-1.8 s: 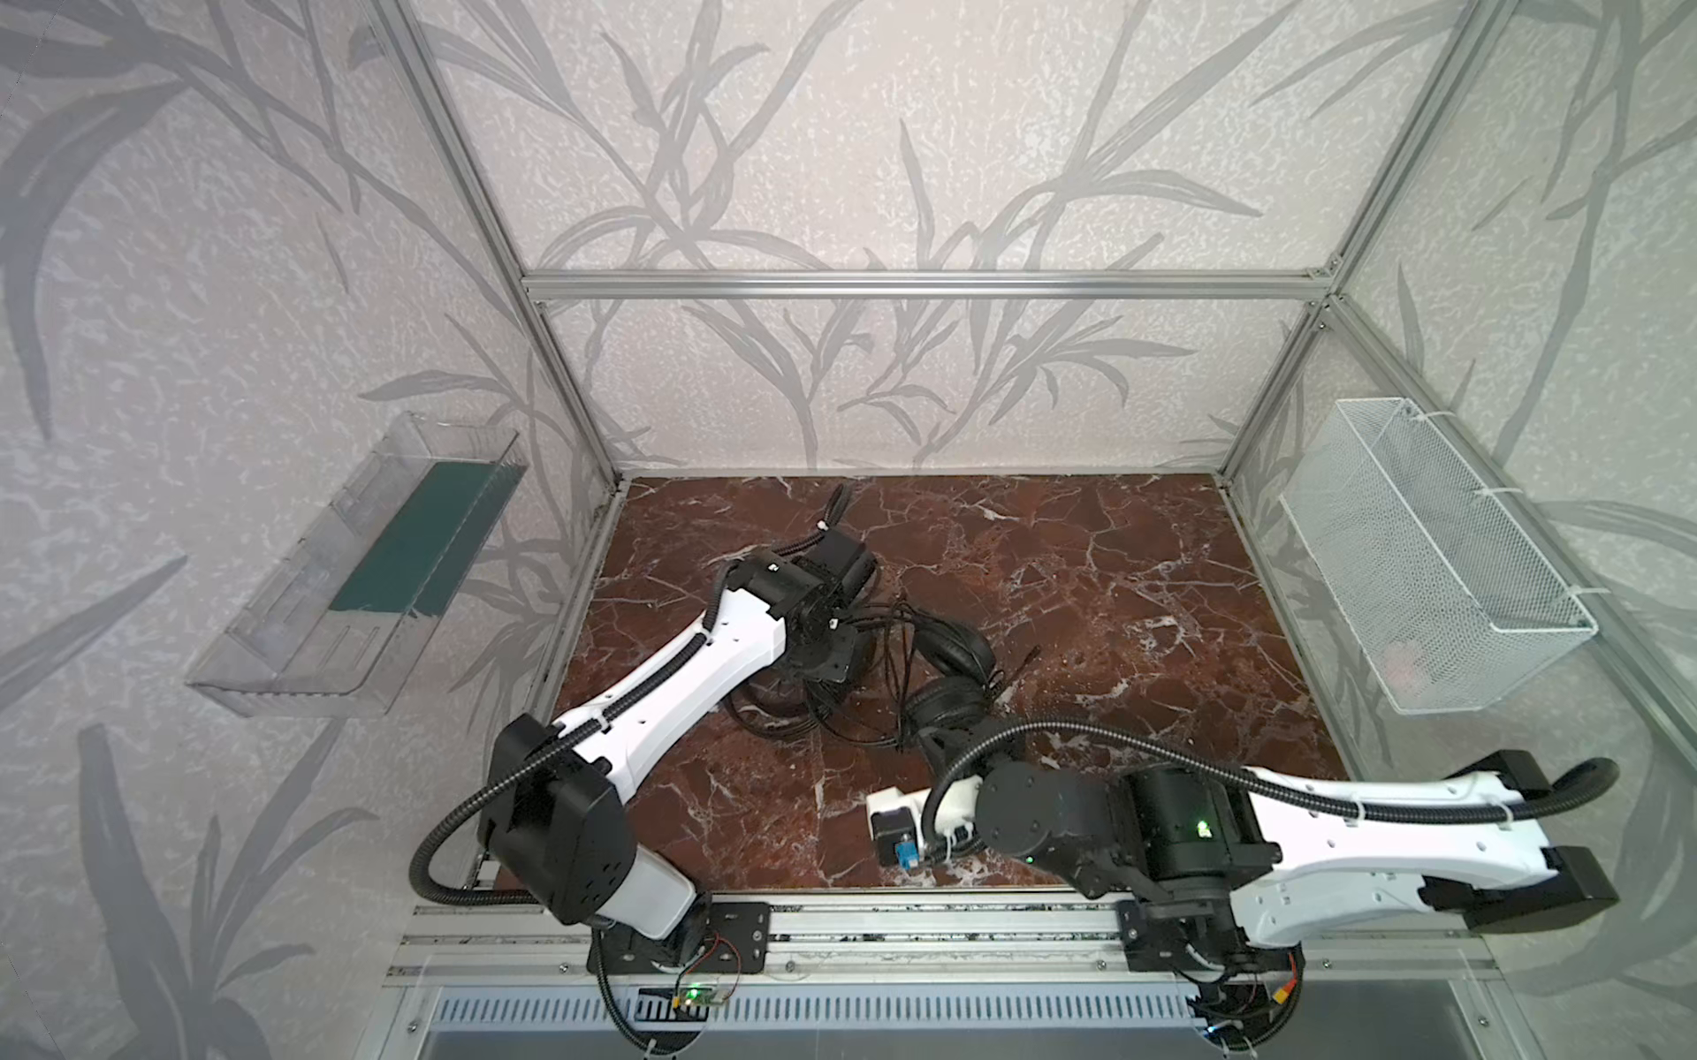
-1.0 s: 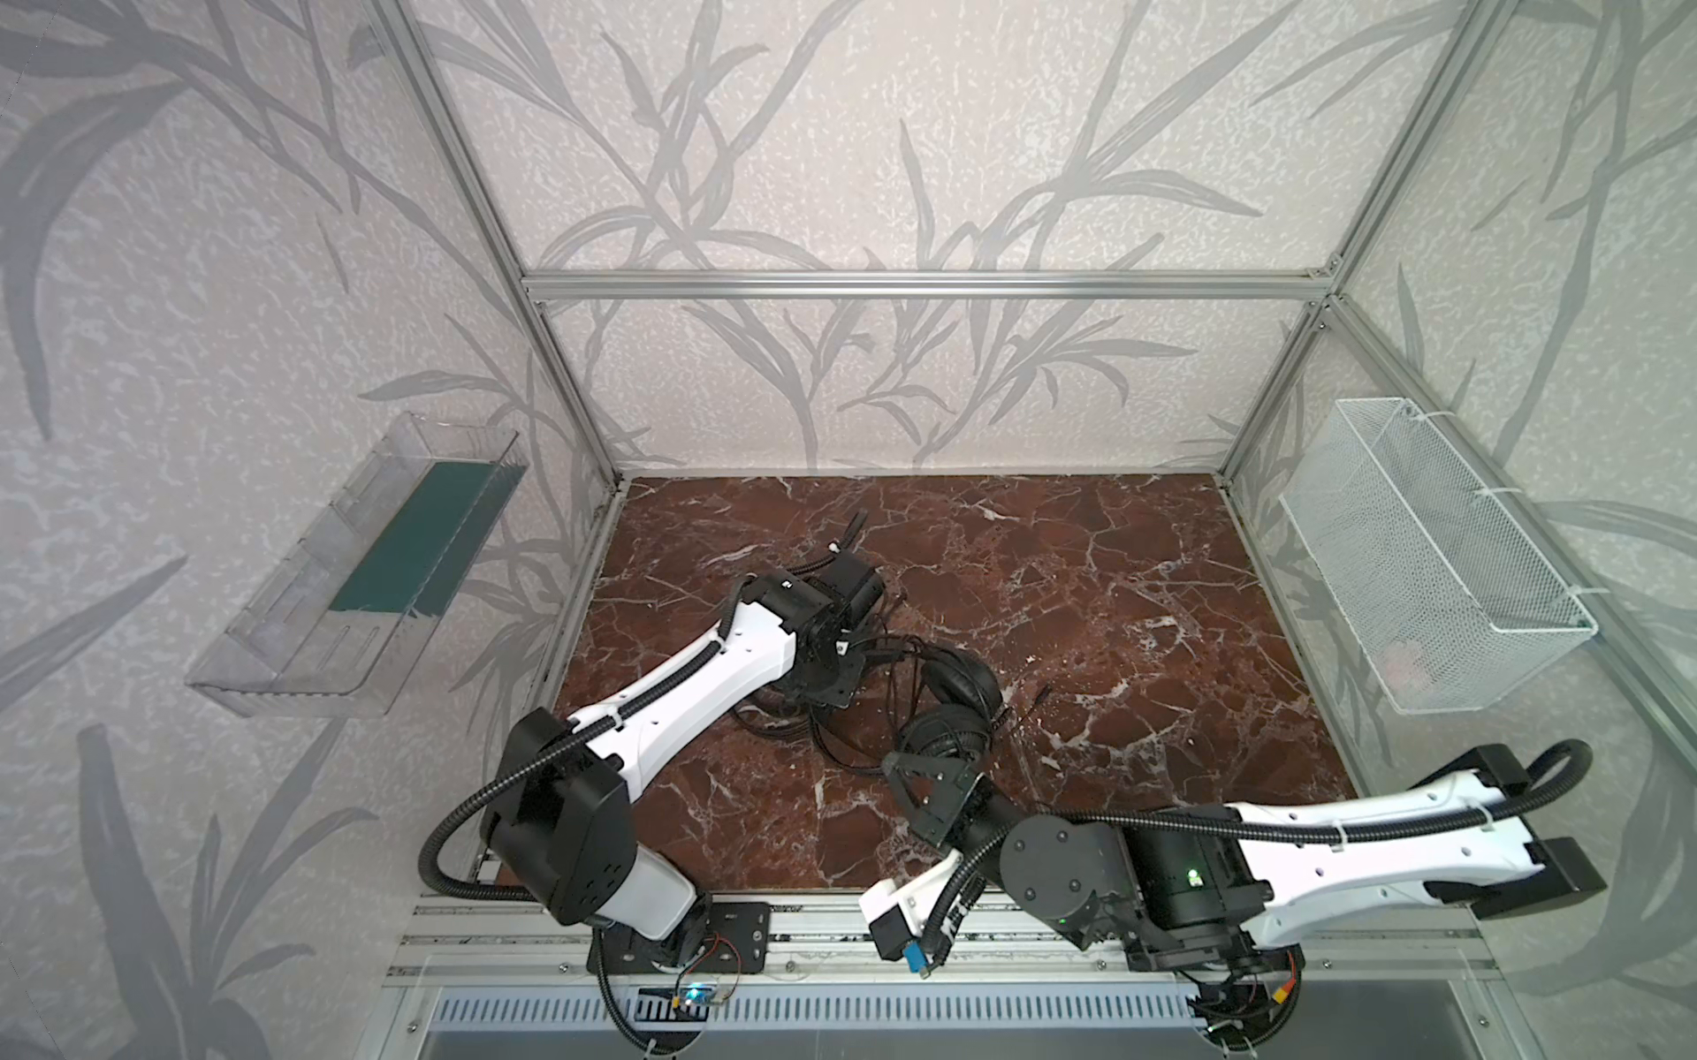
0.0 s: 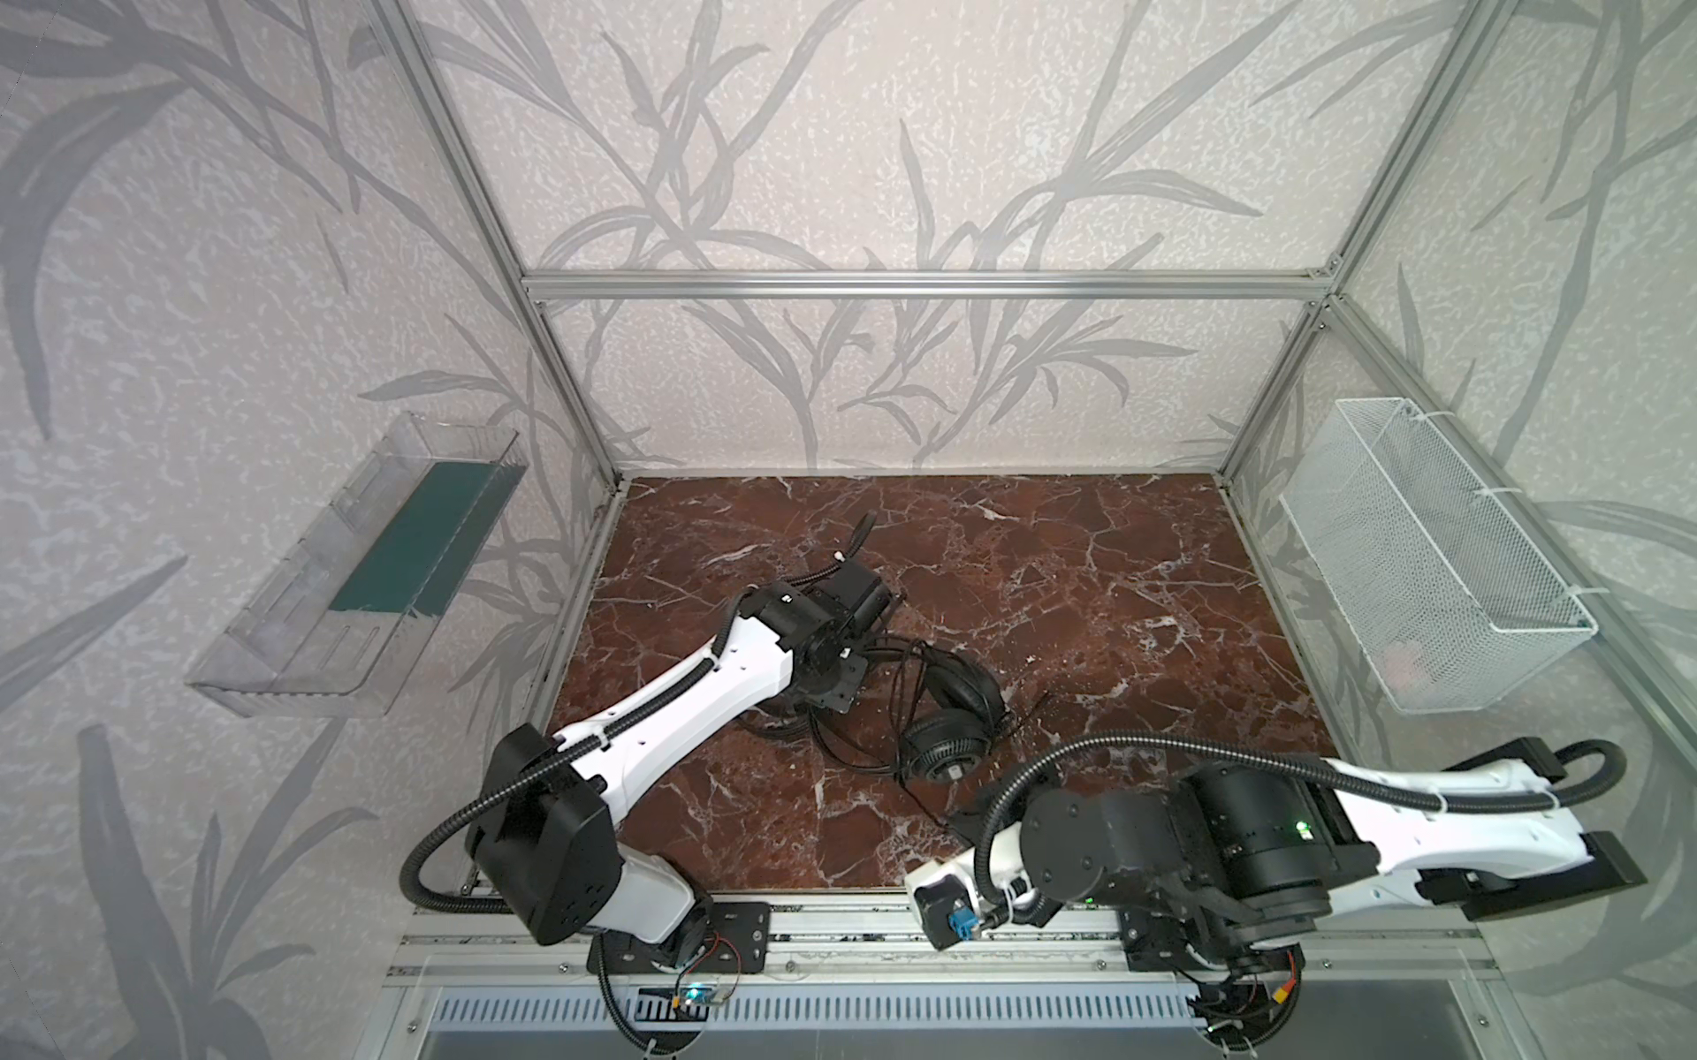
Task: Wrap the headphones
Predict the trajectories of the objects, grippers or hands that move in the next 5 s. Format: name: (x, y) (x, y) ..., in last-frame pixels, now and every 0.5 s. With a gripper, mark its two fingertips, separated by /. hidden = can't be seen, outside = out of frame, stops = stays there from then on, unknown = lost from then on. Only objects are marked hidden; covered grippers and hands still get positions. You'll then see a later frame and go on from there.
black headphones with cable: (912, 708) (917, 721) (920, 723) (932, 731) (947, 762) (953, 796) (954, 813) (951, 799) (947, 782) (946, 754) (951, 718)
left gripper: (822, 700)/(838, 705) (830, 715)/(846, 723) (838, 718)/(851, 729) (845, 724)/(859, 734) (860, 744)/(873, 753) (866, 765)/(879, 772) (864, 774)/(878, 779) (848, 763)/(863, 768) (838, 747)/(854, 752) (840, 722)/(855, 727) (846, 696)/(862, 702)
right gripper: (952, 821)/(960, 814) (933, 768)/(944, 761) (904, 715)/(915, 708) (942, 708)/(953, 700) (994, 736)/(1005, 730) (1017, 729)/(1028, 724) (1019, 707)/(1029, 702) (1007, 693)/(1016, 686) (1003, 690)/(1010, 681) (1037, 705)/(1035, 681) (1103, 711)/(1084, 655)

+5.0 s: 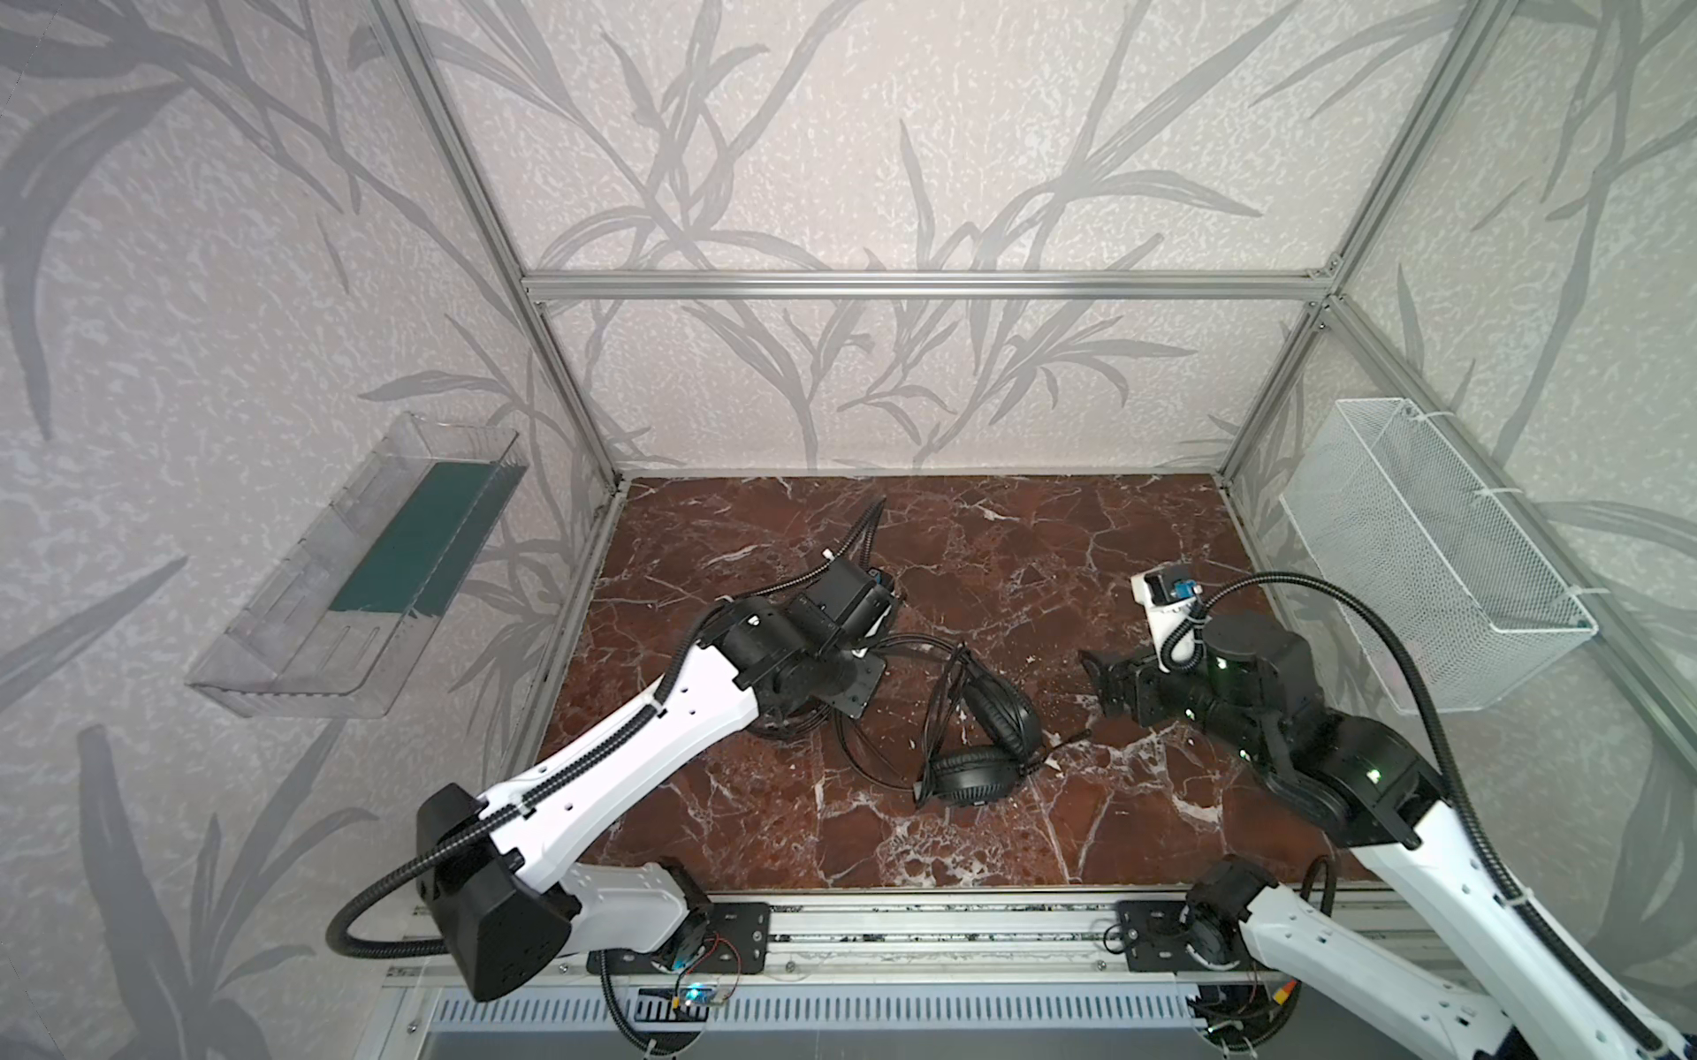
black headphones with cable: (949, 721) (973, 677) (980, 650) (978, 641) (981, 643) (981, 644) (978, 650) stops
left gripper: (843, 700)/(859, 705) (883, 651)/(899, 656) (901, 621)/(917, 626) (903, 612)/(919, 617) (906, 614)/(921, 619) (907, 615)/(924, 620) (901, 616)/(932, 625) (898, 613)/(939, 624) (906, 583)/(950, 593) (863, 554)/(904, 559) (704, 619)/(757, 624)
right gripper: (1100, 710)/(1082, 655) (1135, 721)/(1118, 656) (1151, 732)/(1134, 664) (1150, 742)/(1131, 675) (1148, 747)/(1130, 680) stops

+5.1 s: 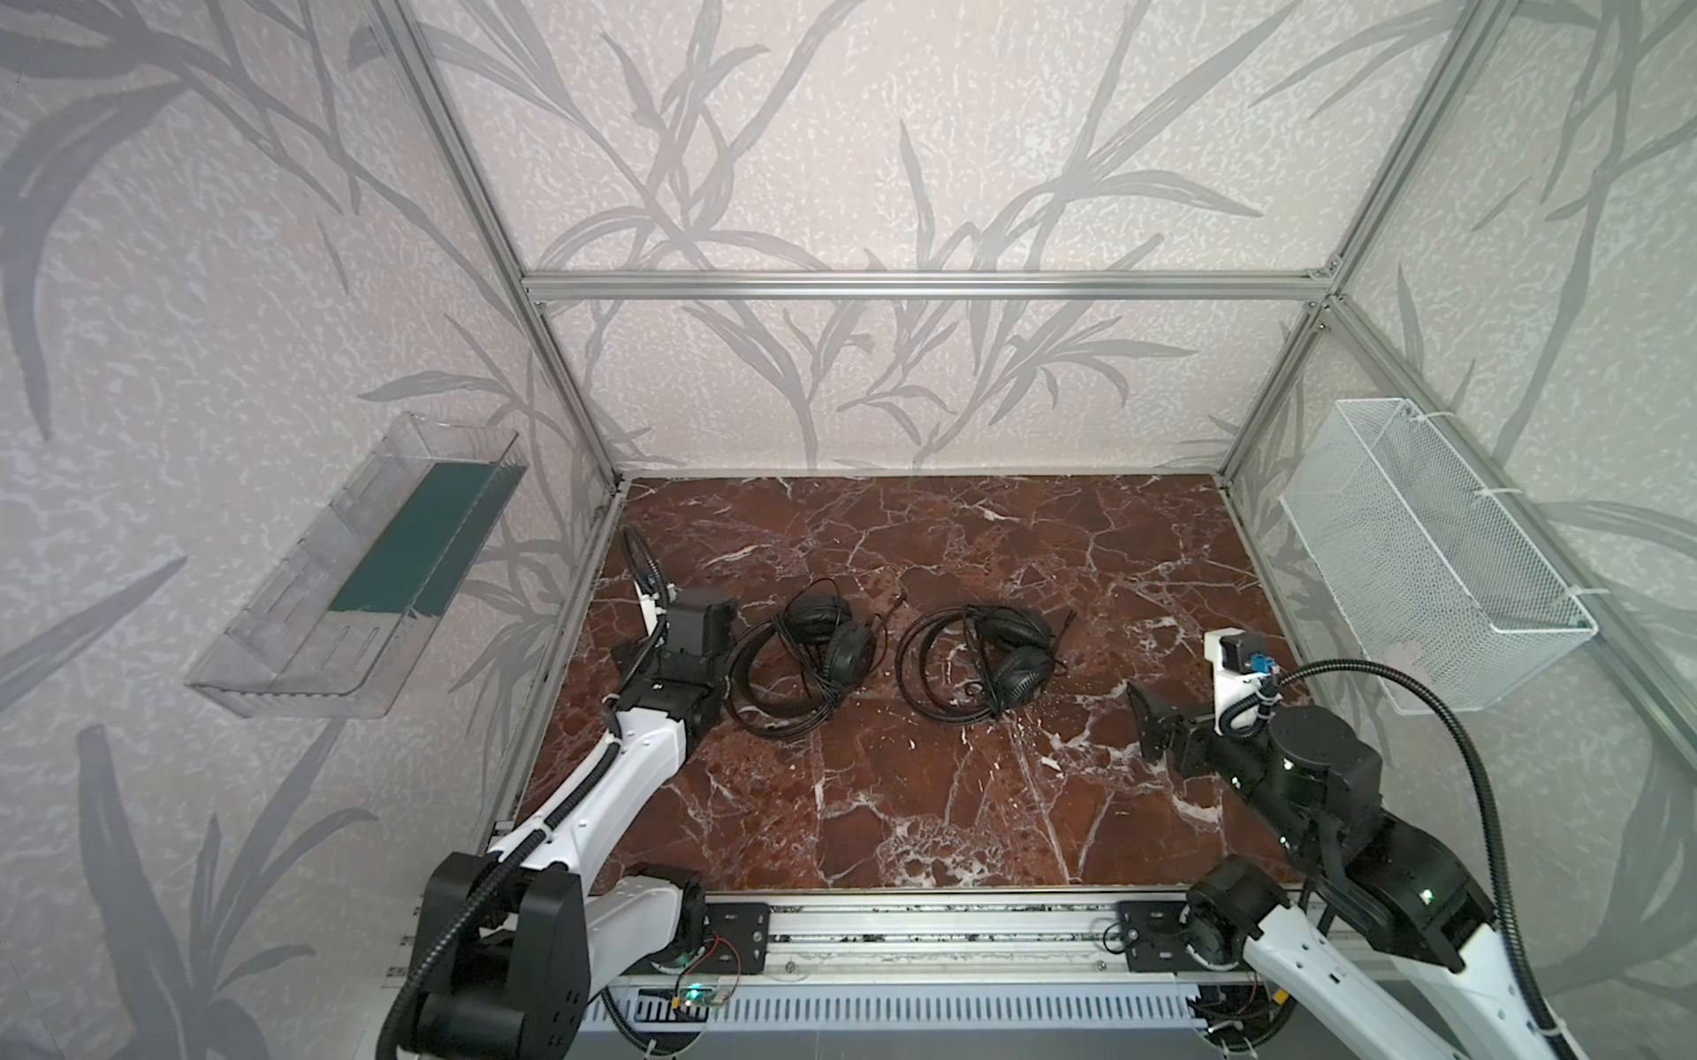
left gripper: (655, 644)/(713, 649) (628, 652)/(703, 647) (634, 649)/(713, 631) (634, 644)/(726, 615) stops
right gripper: (1148, 758)/(1130, 684) (1151, 758)/(1132, 686) (1148, 753)/(1130, 684) (1108, 673)/(1100, 620) (1130, 665)/(1124, 625) (1122, 667)/(1115, 625) (1116, 671)/(1109, 625) (1110, 670)/(1105, 622) (1102, 666)/(1098, 617) stops

